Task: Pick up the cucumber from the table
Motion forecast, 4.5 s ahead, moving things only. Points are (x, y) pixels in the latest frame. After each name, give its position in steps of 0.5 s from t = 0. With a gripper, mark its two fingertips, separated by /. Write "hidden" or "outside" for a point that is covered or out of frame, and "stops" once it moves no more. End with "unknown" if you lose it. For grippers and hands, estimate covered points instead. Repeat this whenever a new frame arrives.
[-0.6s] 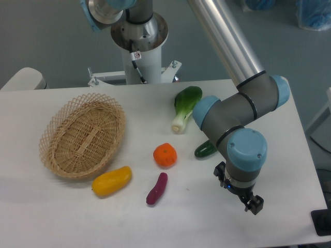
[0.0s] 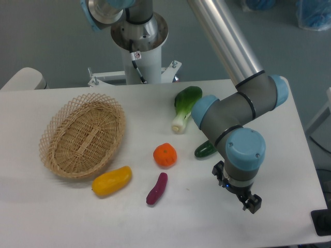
dark green cucumber: (209, 147) (209, 147) (209, 147) (209, 147) (209, 147) (210, 149) (213, 151) (219, 150) (226, 154) (233, 168)
gripper: (246, 207)/(224, 185) (238, 196)/(216, 174) (241, 175)/(221, 154) (237, 162)/(219, 141) (230, 159)/(213, 139) (227, 157)/(213, 141) (219, 151)/(215, 146) (221, 150)/(219, 148) (232, 148)/(230, 146) (241, 165)/(239, 162)

